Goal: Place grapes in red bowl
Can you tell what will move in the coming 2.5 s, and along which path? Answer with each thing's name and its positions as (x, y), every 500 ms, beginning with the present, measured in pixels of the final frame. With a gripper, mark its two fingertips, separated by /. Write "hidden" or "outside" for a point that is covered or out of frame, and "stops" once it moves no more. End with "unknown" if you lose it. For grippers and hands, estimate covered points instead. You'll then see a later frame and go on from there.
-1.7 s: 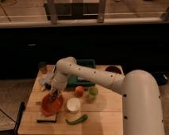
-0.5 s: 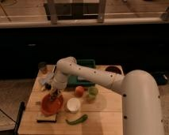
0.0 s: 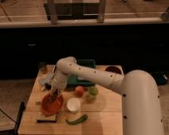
bunch of dark grapes: (54, 95) (54, 95) (54, 96) (55, 99) (54, 101) (54, 101)
robot's right gripper: (54, 98)/(52, 97) (55, 98)/(51, 97) (60, 100)/(47, 96) (63, 100)/(45, 95) stops

